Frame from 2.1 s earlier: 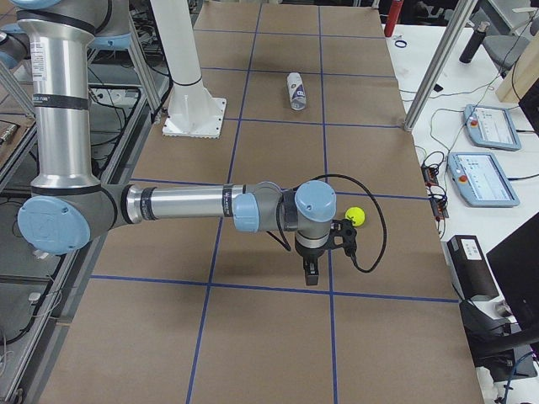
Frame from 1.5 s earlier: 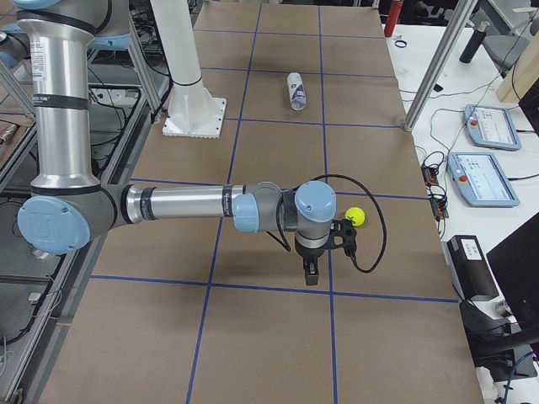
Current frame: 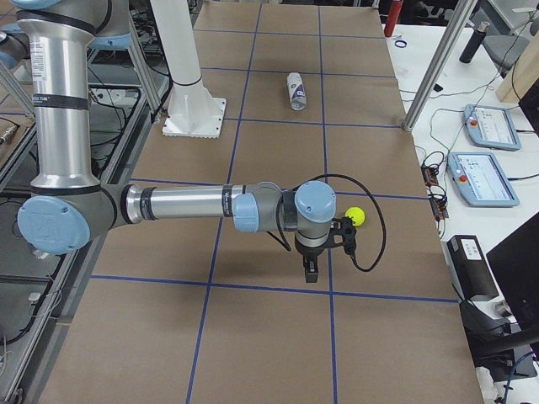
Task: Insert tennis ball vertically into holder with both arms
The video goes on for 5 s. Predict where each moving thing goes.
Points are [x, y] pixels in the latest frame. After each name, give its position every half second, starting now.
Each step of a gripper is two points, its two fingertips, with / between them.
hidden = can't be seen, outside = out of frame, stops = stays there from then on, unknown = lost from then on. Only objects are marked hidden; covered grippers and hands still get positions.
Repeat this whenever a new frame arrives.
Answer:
robot's left gripper: [330, 0]/[319, 7] [321, 35]/[306, 39] [312, 63]/[295, 66] [311, 82]/[293, 85] [309, 90]/[291, 93] [309, 96]/[291, 99] [308, 99]/[290, 101] [306, 101]/[289, 104] [305, 103]/[288, 105] [305, 106]/[288, 108] [305, 107]/[288, 109]

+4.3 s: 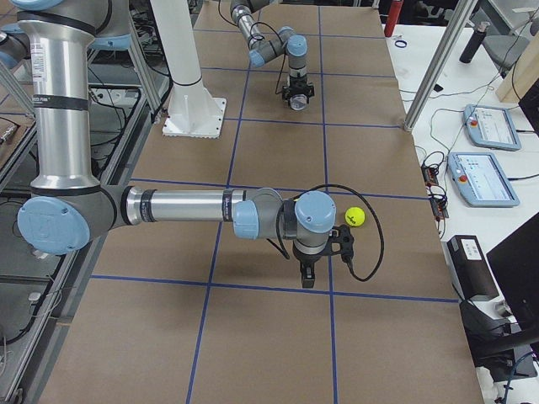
clear tennis ball can: [296, 91] [297, 90] [298, 90] [299, 89] [302, 86] [304, 85] [306, 86] [308, 86] [308, 89] [307, 91] [306, 94]
robot's left gripper: [305, 105]/[288, 107] [305, 107]/[288, 109] [305, 106]/[290, 108] [308, 97]/[293, 101] [316, 85]/[300, 91] [321, 68]/[306, 73] [320, 64]/[306, 68] [320, 68]/[306, 72] [320, 73]/[307, 78] [319, 76]/[306, 80] [317, 78]/[304, 83]

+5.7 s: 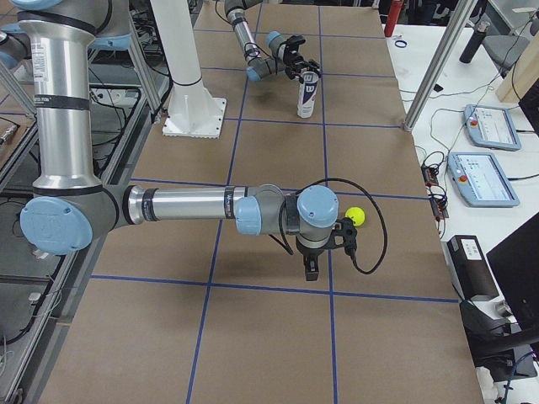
robot's left gripper: [318, 77]/[302, 83] [319, 75]/[303, 80] [321, 67]/[305, 72] [327, 51]/[310, 57] [329, 46]/[314, 52] [321, 45]/[307, 46] [313, 51]/[301, 52] [308, 61]/[296, 62] [304, 73]/[291, 77] [309, 76]/[296, 82] [311, 78]/[297, 84]
robot's right gripper: [307, 243]/[310, 273] [307, 243]/[310, 273] [308, 242]/[311, 272] [312, 228]/[318, 257] [312, 220]/[318, 248] [310, 220]/[315, 247] [305, 217]/[308, 244] [302, 198]/[301, 221] [299, 191]/[299, 212] [298, 191]/[298, 212] [294, 195]/[296, 215]

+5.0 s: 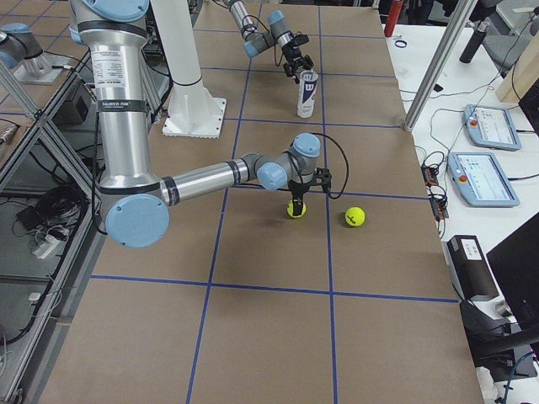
yellow tennis ball: [296, 209] [296, 207] [296, 206] [296, 205] [304, 185] [308, 177] [313, 172] [317, 165] [320, 154] [323, 143] [323, 134]
robot's left gripper: [311, 78]/[297, 84] [311, 79]/[298, 85] [311, 79]/[298, 85] [311, 79]/[298, 85] [313, 82]/[300, 89] [311, 85]/[299, 91] [309, 86]/[296, 93] [303, 92]/[290, 98] [305, 94]/[292, 101] stops
robot's right gripper: [294, 195]/[296, 215] [296, 200]/[298, 219] [296, 200]/[297, 218] [296, 201]/[298, 214] [303, 180]/[305, 194] [313, 164]/[315, 179] [314, 162]/[317, 177] [317, 159]/[319, 174] [322, 146]/[324, 161] [322, 137]/[325, 152] [322, 131]/[325, 146]

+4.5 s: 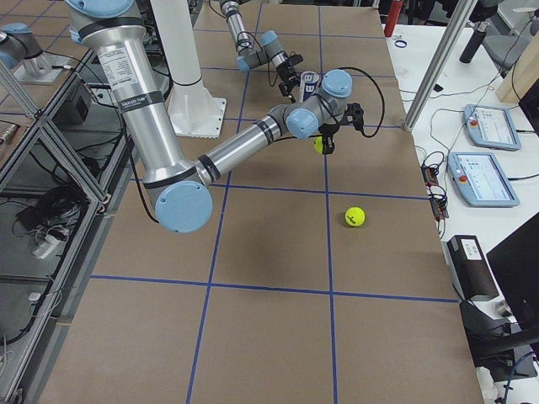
yellow tennis ball: [323, 144] [323, 135] [322, 125] [321, 113] [318, 99] [314, 85] [312, 77] [310, 70] [312, 66] stops
robot's right gripper: [322, 138]/[325, 153] [322, 132]/[325, 147] [321, 121]/[324, 136] [320, 108]/[323, 123] [317, 91]/[318, 106] [314, 81]/[315, 95] [311, 70]/[312, 84] [309, 65]/[310, 79] [311, 62]/[312, 75] [315, 59]/[316, 72] [316, 62]/[317, 74]

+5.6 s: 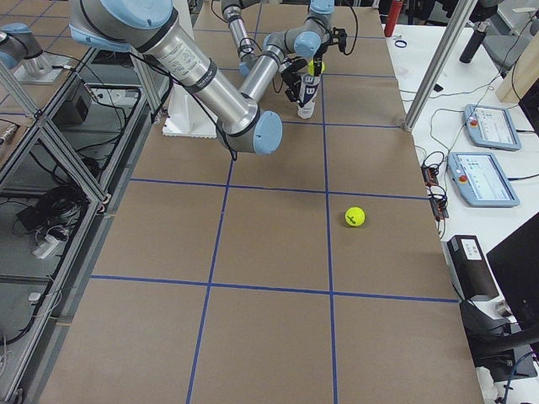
yellow tennis ball: [316, 67] [315, 69] [315, 70] [311, 88] [306, 109] stops
robot's right gripper: [315, 64]/[316, 76] [315, 65]/[316, 78] [315, 67]/[315, 80] [313, 65]/[314, 82] [313, 64]/[314, 81] [316, 66]/[317, 83] [338, 89]/[339, 106] [358, 130]/[363, 148] [368, 179]/[378, 198] [358, 198]/[369, 217] [348, 204]/[359, 222]

